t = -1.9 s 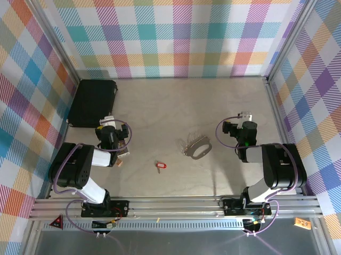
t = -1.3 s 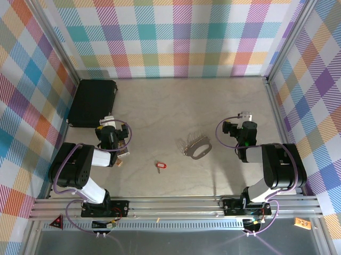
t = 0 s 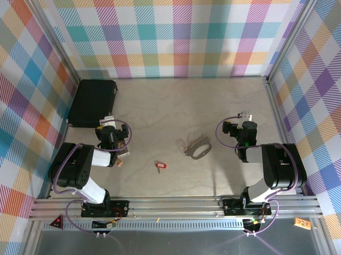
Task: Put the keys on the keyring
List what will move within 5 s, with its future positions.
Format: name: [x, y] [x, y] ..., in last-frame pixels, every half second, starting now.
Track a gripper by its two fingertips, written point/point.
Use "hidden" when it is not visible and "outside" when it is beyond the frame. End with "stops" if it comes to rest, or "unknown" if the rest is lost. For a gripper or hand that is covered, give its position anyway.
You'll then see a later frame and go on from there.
robot's left gripper: [103, 127]/[121, 124] [103, 127]/[121, 124] [103, 127]/[121, 124] [103, 127]/[121, 124] [103, 127]/[121, 124] [103, 127]/[121, 124] [103, 126]/[121, 122] [106, 117]/[124, 112] [147, 143]/[162, 145] [171, 154]/[182, 158] [180, 153]/[188, 156]
robot's right gripper: [228, 121]/[246, 122] [228, 121]/[246, 122] [228, 121]/[246, 122] [228, 121]/[246, 122] [228, 121]/[246, 122] [228, 121]/[246, 122] [229, 121]/[246, 122] [234, 112]/[252, 118] [214, 134]/[230, 138] [209, 152]/[222, 156] [209, 154]/[222, 159]

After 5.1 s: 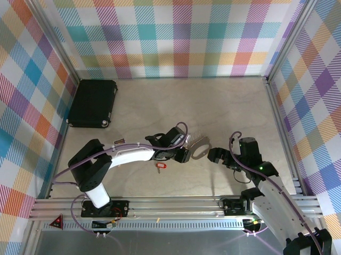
metal keyring plate with rings: [197, 147] [197, 147] [197, 147] [197, 147] [197, 147] [197, 147] [196, 146] [193, 147] [179, 157] [181, 158] [187, 152]
robot's left gripper: [182, 153]/[188, 156] [183, 152]/[188, 155] [184, 152]/[188, 154] [184, 154]/[187, 156] [185, 154]/[186, 155] [185, 155]/[186, 155] [184, 148]/[184, 148] [183, 143]/[183, 144] [185, 141]/[186, 141] [188, 140]/[188, 140] [189, 142]/[189, 143]
robot's right gripper: [209, 154]/[222, 159] [209, 155]/[223, 160] [209, 154]/[223, 159] [210, 154]/[223, 159] [210, 154]/[224, 159] [211, 154]/[225, 159] [210, 149]/[222, 151] [207, 144]/[213, 137] [210, 141]/[212, 132] [207, 141]/[208, 135] [195, 148]/[195, 142]

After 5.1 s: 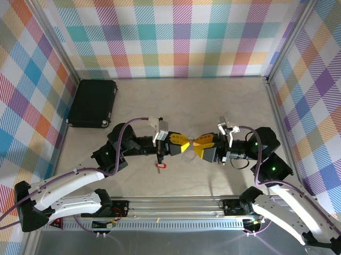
metal keyring plate with rings: [189, 150] [186, 161] [184, 159] [184, 158] [187, 155] [188, 156] [189, 157] [189, 157] [188, 155] [192, 157] [191, 164]
robot's left gripper: [189, 142]/[190, 143] [190, 144]/[190, 144] [190, 144]/[190, 144] [189, 143]/[190, 144] [189, 143]/[189, 143] [189, 143]/[189, 143] [189, 142]/[189, 143] [189, 144]/[189, 144] [184, 141]/[185, 148] [180, 140]/[181, 148] [186, 144]/[187, 151]
robot's right gripper: [194, 148]/[193, 143] [192, 146]/[193, 138] [192, 146]/[192, 140] [194, 145]/[194, 140] [193, 146]/[193, 138] [192, 146]/[192, 140] [192, 145]/[192, 141] [191, 142]/[191, 142] [193, 143]/[193, 143] [195, 144]/[196, 143] [193, 151]/[193, 150]

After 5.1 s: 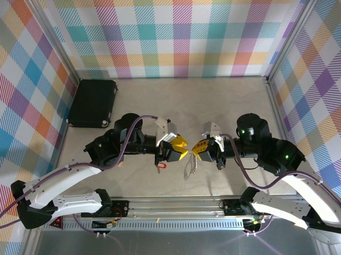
metal keyring plate with rings: [191, 165] [191, 166] [191, 166] [191, 165] [190, 157] [189, 149] [188, 150] [188, 151] [187, 152] [188, 155] [184, 152]
robot's left gripper: [187, 145]/[188, 152] [188, 152]/[188, 156] [188, 155]/[188, 155] [189, 151]/[189, 151] [186, 138]/[186, 138] [187, 136]/[187, 136] [189, 139]/[189, 139] stops
robot's right gripper: [193, 151]/[193, 151] [192, 152]/[192, 152] [191, 154]/[191, 153] [193, 158]/[196, 144] [193, 152]/[195, 145] [188, 150]/[190, 144] [188, 149]/[190, 142] [194, 148]/[197, 139] [191, 145]/[195, 133] [189, 140]/[190, 135] [189, 139]/[189, 139]

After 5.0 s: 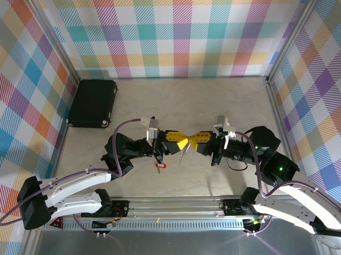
metal keyring plate with rings: [184, 152] [184, 157] [183, 164] [184, 164] [185, 163] [186, 162] [186, 160] [186, 159] [186, 159] [185, 161] [180, 161]
robot's left gripper: [188, 139]/[188, 139] [179, 137]/[180, 145] [182, 147]/[183, 153] [184, 148]/[185, 153] [185, 151]/[185, 151] [185, 148]/[185, 148] [185, 146]/[185, 147] [185, 146]/[185, 146] [185, 146]/[185, 147] [186, 146]/[186, 149] [175, 143]/[176, 153]
robot's right gripper: [189, 139]/[189, 139] [189, 146]/[189, 145] [187, 150]/[187, 150] [187, 152]/[187, 151] [186, 153]/[187, 147] [193, 151]/[195, 141] [188, 148]/[189, 141] [187, 148]/[187, 144] [186, 147]/[186, 144] [186, 147]/[186, 147] [186, 151]/[186, 150]

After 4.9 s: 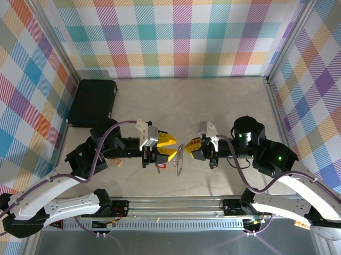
metal keyring plate with rings: [179, 159] [183, 167] [184, 169] [181, 165] [179, 161] [172, 168] [169, 168] [163, 165] [158, 168] [156, 167] [155, 163]
robot's left gripper: [176, 142]/[177, 152] [177, 147]/[178, 156] [181, 151]/[181, 155] [181, 154]/[181, 154] [180, 152]/[180, 153] [173, 157]/[173, 157] [165, 157]/[166, 157] [160, 156]/[160, 156] [157, 158]/[157, 158] [153, 156]/[153, 156] [146, 155]/[147, 155]
robot's right gripper: [186, 149]/[186, 149] [185, 154]/[185, 154] [183, 156]/[183, 156] [184, 156]/[184, 155] [186, 162]/[189, 144] [182, 156]/[190, 137] [177, 151]/[190, 137] [172, 147]/[188, 139] [167, 152]/[183, 145] [160, 154]/[176, 148] [156, 156]/[170, 151]

